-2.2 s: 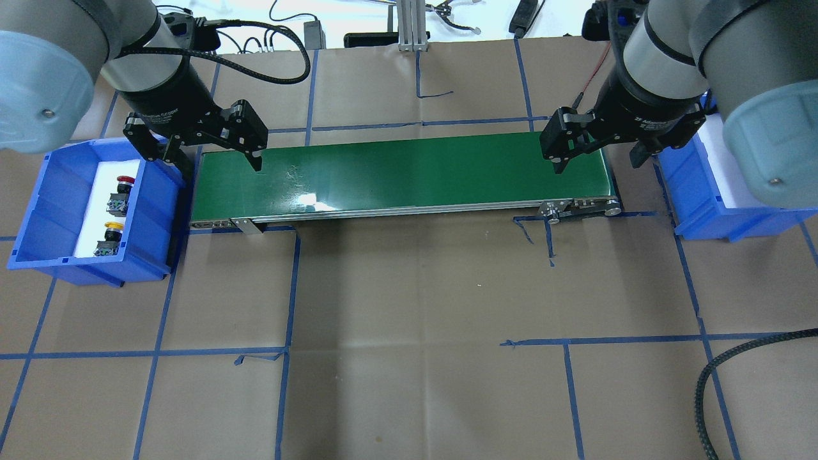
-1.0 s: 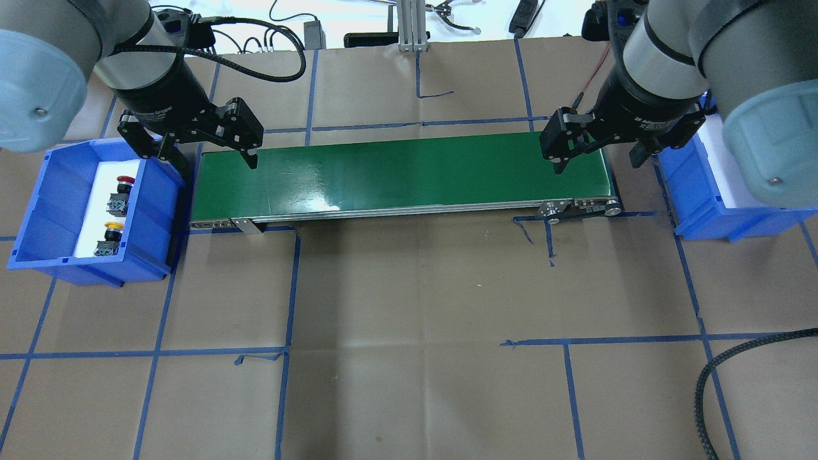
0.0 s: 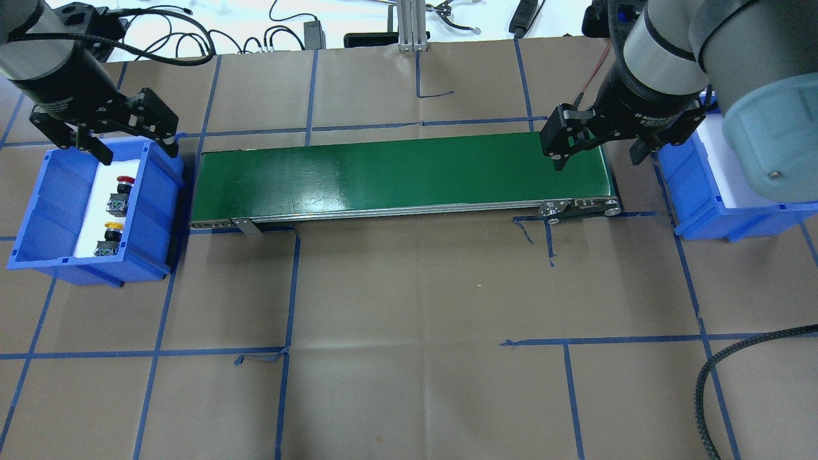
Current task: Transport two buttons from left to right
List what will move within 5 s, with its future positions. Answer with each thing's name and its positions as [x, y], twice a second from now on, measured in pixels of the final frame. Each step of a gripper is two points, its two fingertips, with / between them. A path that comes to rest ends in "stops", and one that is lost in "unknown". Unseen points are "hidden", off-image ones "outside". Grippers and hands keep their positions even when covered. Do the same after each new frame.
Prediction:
yellow push button: [110, 239] [110, 239] [110, 239] [110, 239] [110, 239] [110, 239] [110, 239] [109, 238] [81, 208] [54, 165] [135, 136]
robot's left gripper: [79, 165]/[138, 159] [14, 175]/[69, 170] [18, 181]/[68, 180] [45, 198]/[92, 198] [68, 226]/[111, 224] [87, 241]/[129, 239] [97, 246]/[133, 244] [105, 243]/[123, 242] [65, 212]/[85, 211] [46, 168]/[67, 167] [133, 134]/[155, 131]
robot's right gripper: [559, 163]/[630, 158] [560, 163]/[630, 158] [559, 163]/[630, 158] [559, 157]/[630, 151] [560, 152]/[631, 146] stops

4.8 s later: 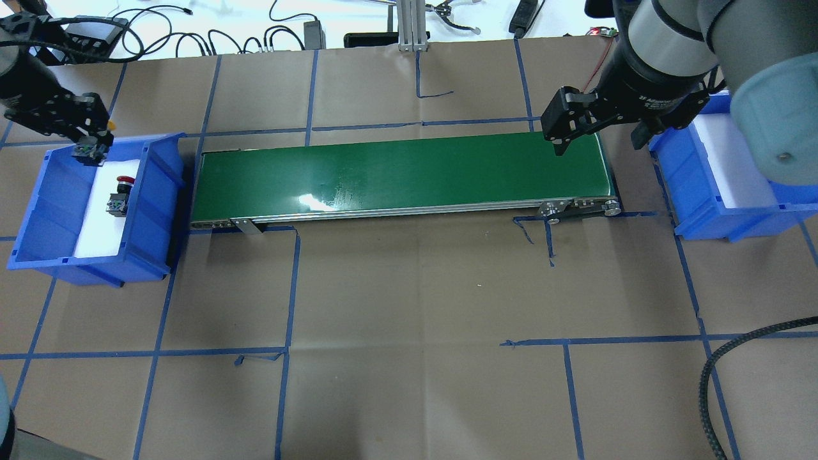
yellow push button: [95, 143] [180, 133] [239, 155] [248, 166] [258, 178] [264, 180] [278, 179] [289, 178] [300, 176] [316, 176] [327, 175]
robot's left gripper: [85, 146]/[107, 144] [181, 133]/[202, 130] [229, 157]/[248, 153] [240, 179]/[259, 175] [228, 174]/[263, 167] [197, 139]/[246, 130] [172, 125]/[226, 117] [109, 130]/[162, 124] [45, 150]/[96, 148] [40, 164]/[88, 161] [66, 175]/[111, 173]
robot's right gripper: [560, 149]/[631, 143] [562, 147]/[633, 140] [562, 147]/[633, 140] [562, 147]/[633, 140] [562, 147]/[633, 140] [562, 146]/[633, 140] [560, 146]/[632, 140] [560, 146]/[631, 140] [560, 143]/[631, 137] [557, 131]/[627, 125] [557, 132]/[626, 125]

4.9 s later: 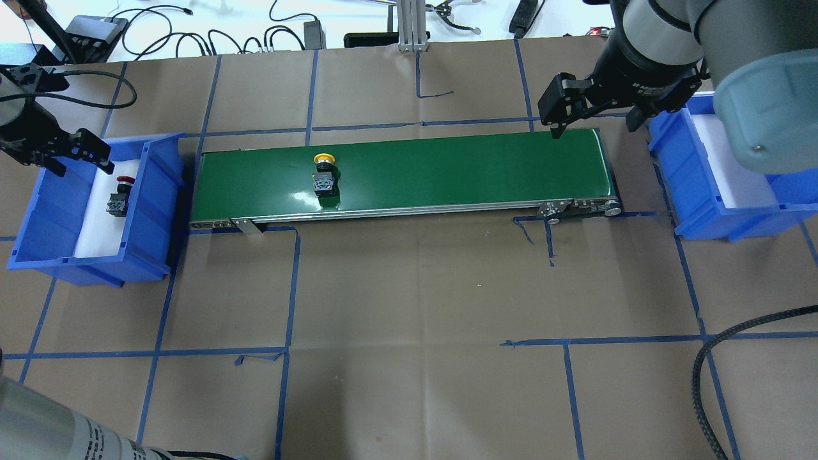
yellow push button: [325, 175] [336, 175] [349, 174] [360, 173] [369, 172] [380, 172] [391, 171] [403, 171] [416, 170] [425, 169] [434, 169]
red push button: [120, 195] [120, 195] [120, 195] [120, 195] [118, 193] [112, 186] [75, 162] [101, 145] [141, 131] [171, 137] [199, 146]
robot's left gripper: [61, 173]/[107, 171] [88, 188]/[131, 186] [99, 197]/[141, 196] [104, 198]/[144, 196] [109, 194]/[135, 193] [99, 181]/[117, 180] [54, 151]/[74, 150] [54, 138]/[74, 137] [124, 126]/[145, 124] [183, 131]/[204, 130] [202, 147]/[221, 146]

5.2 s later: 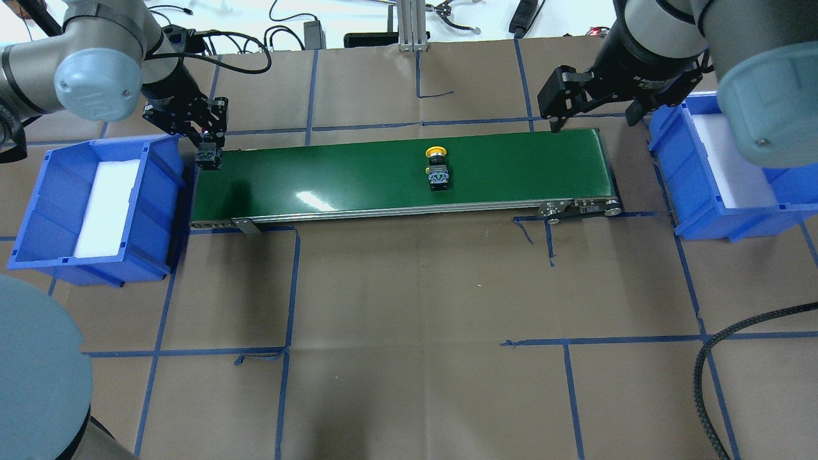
yellow push button: [437, 169] [452, 168] [465, 167] [472, 166] [485, 166] [500, 165] [514, 164] [525, 164] [551, 148] [596, 113] [652, 98]
red push button: [210, 149] [222, 166] [233, 178] [240, 179] [253, 179] [266, 178] [280, 178] [291, 177] [301, 176] [312, 175] [323, 175]
robot's left gripper: [206, 153]/[225, 152] [215, 169]/[233, 168] [210, 171]/[241, 169] [188, 150]/[235, 147] [167, 125]/[221, 121] [183, 128]/[243, 125] [183, 154]/[244, 151] [176, 147]/[238, 144] stops
robot's right gripper: [555, 123]/[625, 117] [555, 121]/[625, 115] [555, 123]/[625, 118] [543, 125]/[608, 120] [516, 105]/[572, 102] [503, 115]/[551, 112] [500, 133]/[546, 131] [502, 156]/[547, 153] [516, 163]/[552, 160] [548, 137]/[569, 135] [665, 70]/[690, 67]

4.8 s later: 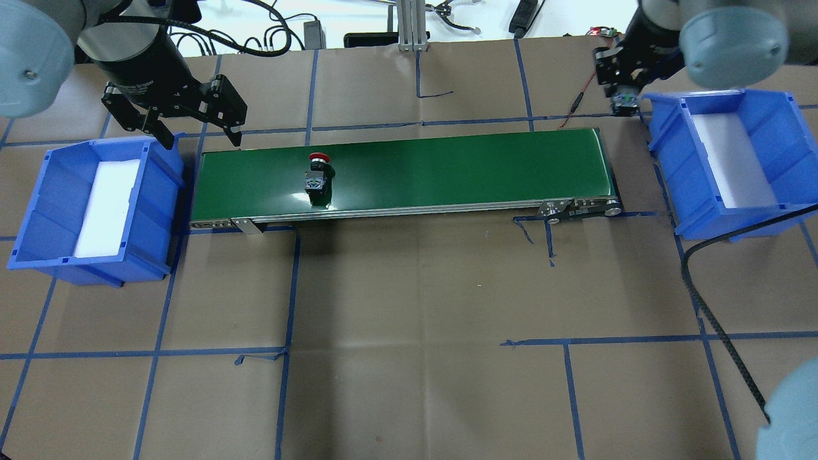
yellow push button: [621, 93] [689, 104] [754, 116] [739, 153] [729, 179] [733, 186] stops
red push button: [318, 175] [328, 174] [338, 174] [348, 173] [358, 172] [367, 172] [378, 171] [389, 170] [398, 170] [405, 169] [415, 169]
robot's right gripper: [600, 97]/[624, 95] [720, 72]/[743, 68] [743, 109]/[763, 105] [729, 150]/[748, 146] [715, 177]/[734, 173] [722, 185]/[741, 182] [718, 188]/[745, 183] [731, 162]/[777, 153] [749, 98]/[804, 94] [664, 65]/[723, 67] [600, 64]/[661, 61]

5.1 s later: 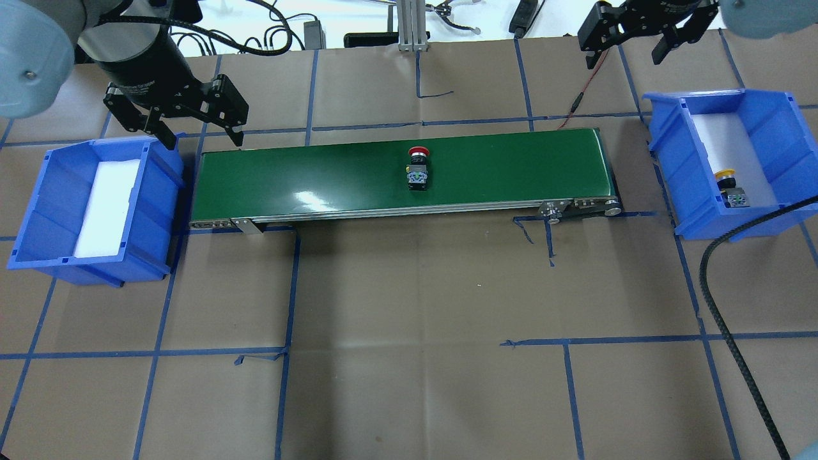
red push button: [418, 169] [427, 167] [436, 167] [446, 167] [456, 166] [467, 165] [478, 165] [488, 164] [499, 164] [511, 164] [514, 164]
robot's right gripper: [595, 64]/[656, 60] [560, 92]/[619, 86] [531, 132]/[587, 128] [525, 135]/[578, 132] [519, 133]/[571, 133] [515, 137]/[566, 137] [512, 134]/[561, 134] [506, 137]/[555, 140] [486, 149]/[533, 153] [485, 153]/[531, 156] [492, 160]/[527, 162]

